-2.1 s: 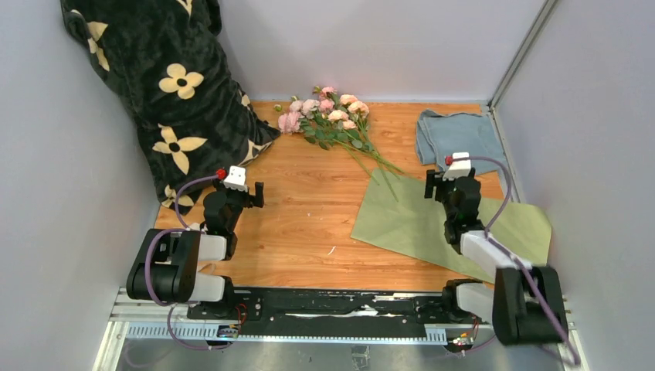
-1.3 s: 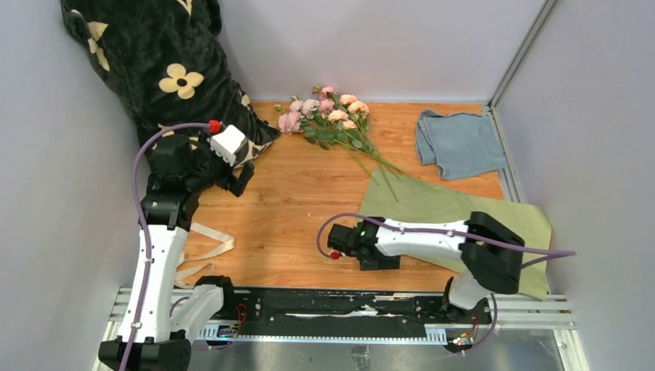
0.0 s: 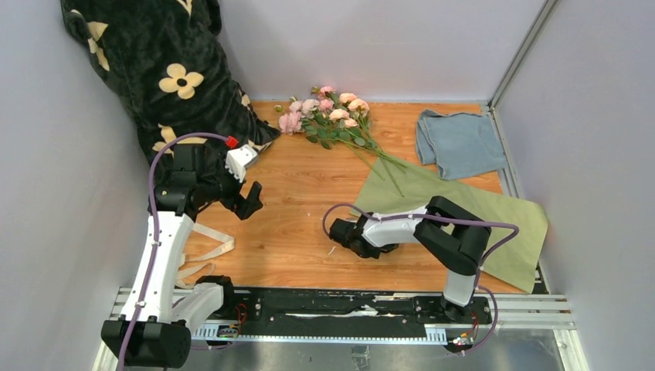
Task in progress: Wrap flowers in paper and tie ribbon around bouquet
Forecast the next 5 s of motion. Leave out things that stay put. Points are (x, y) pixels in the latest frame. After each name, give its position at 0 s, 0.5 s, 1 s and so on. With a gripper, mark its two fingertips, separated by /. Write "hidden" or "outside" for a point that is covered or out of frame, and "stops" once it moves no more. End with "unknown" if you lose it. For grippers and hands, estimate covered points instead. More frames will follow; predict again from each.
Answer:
green and peach wrapping paper: (451, 219) (394, 220) (343, 208) (311, 193) (298, 181) (238, 151) (226, 158) (237, 156) (279, 160) (321, 163) (335, 180)
peach flower stem: (361, 127) (361, 129) (361, 129) (361, 129) (361, 129) (361, 129) (361, 129) (365, 129) (395, 128) (425, 127) (435, 126)
pink flower stem with bud: (338, 121) (333, 122) (332, 122) (332, 122) (332, 122) (329, 122) (329, 122) (332, 121) hidden hidden (411, 119)
small-bloom peach flower stem: (356, 138) (350, 140) (350, 140) (350, 140) (350, 140) (350, 140) (350, 140) (354, 140) (386, 140) (419, 139) (434, 137)
blue-grey cloth: (460, 142) (460, 142) (460, 142) (460, 142) (460, 142) (460, 142) (460, 142) (461, 143) (469, 143) (478, 144) (482, 145)
robot's left gripper: (242, 183)/(263, 204) (235, 171)/(258, 192) (246, 170)/(267, 190) (265, 178)/(284, 198) (280, 175)/(281, 176) (207, 143)/(207, 143) (206, 152)/(206, 152) (212, 155)/(212, 155) (247, 157)/(247, 157) (304, 162)/(304, 162) (313, 183)/(313, 183)
robot's right gripper: (404, 227)/(404, 227) (344, 205)/(344, 205) (312, 164)/(312, 164) (298, 149)/(298, 149) (288, 145)/(290, 144) (317, 138)/(331, 125) (301, 146)/(301, 146) (325, 129)/(325, 129) (406, 122)/(406, 122) (399, 100)/(419, 103) (395, 177)/(415, 181)

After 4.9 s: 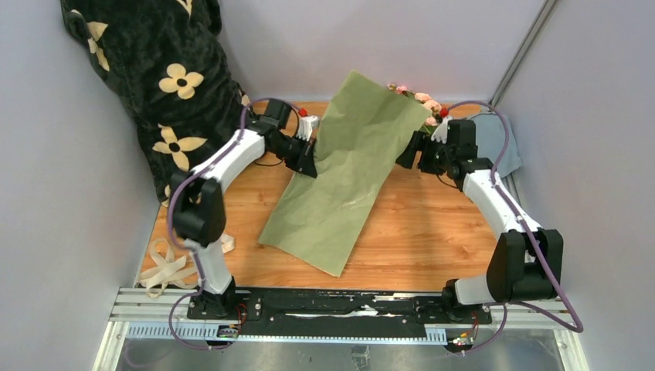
green and peach wrapping paper: (340, 175) (326, 190) (326, 190) (326, 190) (326, 190) (326, 190) (326, 190) (325, 190) (323, 190) stops
robot's left gripper: (317, 175)/(317, 175) (291, 160)/(309, 166) (297, 202)/(304, 226) (287, 224)/(289, 252) (295, 222)/(293, 251) stops
robot's right gripper: (397, 160)/(417, 164) (392, 205)/(406, 210) (367, 218)/(382, 221) (388, 161)/(400, 167) (391, 133)/(398, 136) (392, 138)/(397, 140) (391, 136)/(395, 138) (387, 132)/(391, 133) (374, 129)/(380, 130) (366, 145)/(375, 146) (358, 155)/(366, 155)

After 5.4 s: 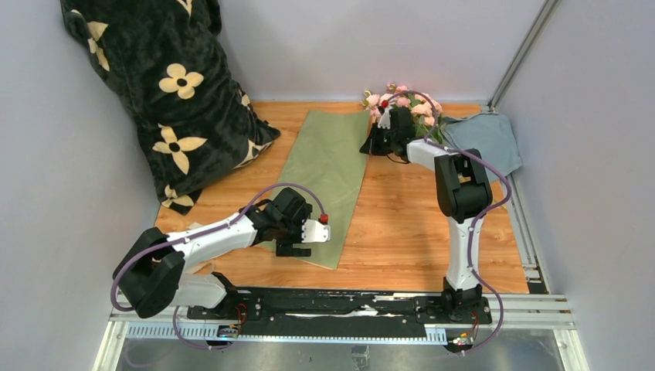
green and peach wrapping paper: (317, 190) (329, 189) (321, 180) (324, 176) (319, 172) (304, 165) (296, 179) (295, 180) (294, 181) (310, 174) (321, 182)
robot's left gripper: (296, 219)/(295, 249) (299, 153)/(314, 183) (310, 150)/(327, 177) (303, 138)/(323, 168) (310, 151)/(310, 151) (269, 124)/(269, 124) (258, 130)/(258, 130) (256, 129)/(256, 129) (255, 131)/(255, 131) (257, 136)/(257, 136) (273, 137)/(273, 137)
robot's right gripper: (361, 150)/(361, 150) (354, 128)/(354, 128) (340, 113)/(340, 113) (341, 113)/(341, 113) (341, 112)/(341, 112) (386, 135)/(409, 135) (390, 155)/(406, 162) (384, 146)/(395, 154) (383, 151)/(383, 151) (414, 129)/(414, 129) (432, 160)/(440, 163)

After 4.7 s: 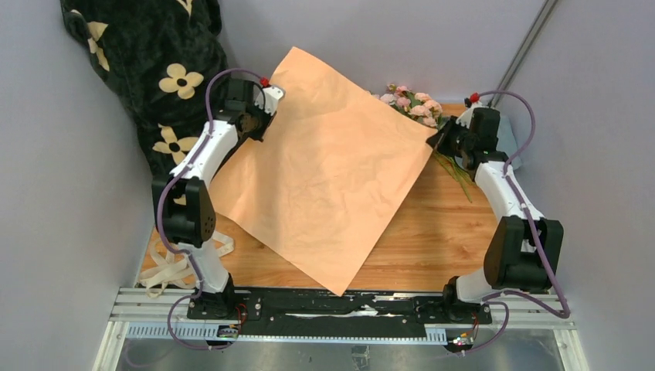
green and peach wrapping paper: (317, 170) (321, 184) (320, 189) stops
two-bloom pink flower stem: (402, 131) (402, 131) (402, 131) (403, 130) (407, 122) (421, 103) (459, 57) (511, 46) (341, 107) (308, 135) (309, 138)
small-bloom peach flower stem: (433, 136) (433, 136) (433, 136) (433, 136) (433, 136) (432, 137) (428, 137) (430, 151) stops
robot's left gripper: (264, 133)/(264, 133) (272, 139)/(272, 139) (264, 137)/(281, 147) (250, 112)/(274, 127) (255, 131)/(277, 147) (257, 133)/(278, 149) (254, 132)/(276, 149) (253, 133)/(275, 151) (248, 139)/(270, 158) (242, 153)/(264, 171) (244, 153)/(265, 172)
robot's right gripper: (427, 140)/(427, 140) (440, 158)/(448, 160) (444, 150)/(448, 150) (433, 149)/(437, 147) (436, 148)/(438, 147) (436, 133)/(436, 133) (453, 109)/(453, 109) (488, 79)/(488, 79) (330, 136)/(330, 136) (308, 162)/(312, 162) (414, 138)/(419, 137)

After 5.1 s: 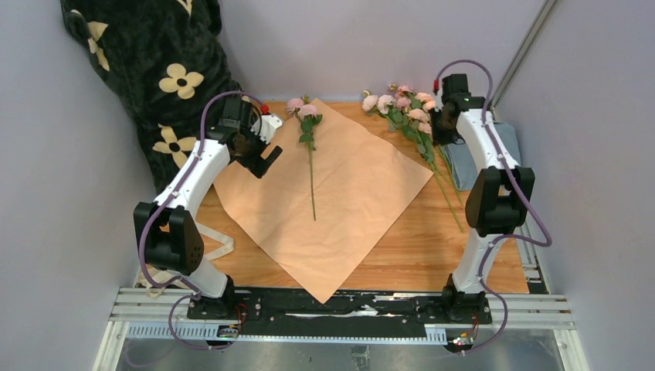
peach flower stem: (437, 132) (437, 132) (437, 132) (436, 132) (434, 131) (454, 85) (403, 65) (331, 100) (311, 134) (298, 150) (298, 150)
robot's right gripper: (432, 145)/(437, 144) (441, 167)/(445, 167) (442, 154)/(447, 154) (440, 154)/(441, 154) (434, 151)/(434, 151) (449, 122)/(449, 122) (421, 96)/(421, 96) (305, 152)/(305, 152) (316, 160)/(326, 158) (428, 132)/(440, 128) (437, 135)/(443, 133)

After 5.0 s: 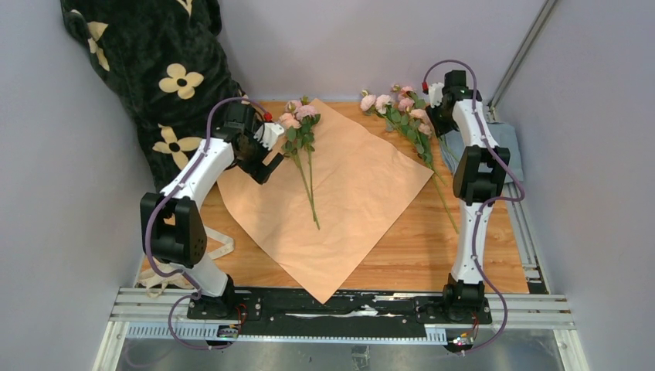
pink flower stem with bud: (416, 126) (416, 126) (381, 123) (347, 120) (324, 123) (324, 136) (324, 150) (323, 157) stops
small-bloom peach flower stem: (430, 152) (430, 152) (430, 152) (430, 152) (430, 152) (430, 152) (430, 152) (428, 150) (426, 147) (429, 141) (433, 138)
robot's right gripper: (437, 136)/(443, 134) (432, 141)/(437, 138) (445, 127)/(445, 127) (446, 83)/(447, 83) (307, 159)/(307, 159) (302, 159)/(313, 159) (412, 142)/(418, 142) (425, 155)/(435, 155) (422, 147)/(423, 147) (438, 128)/(438, 128) (408, 128)/(408, 128)

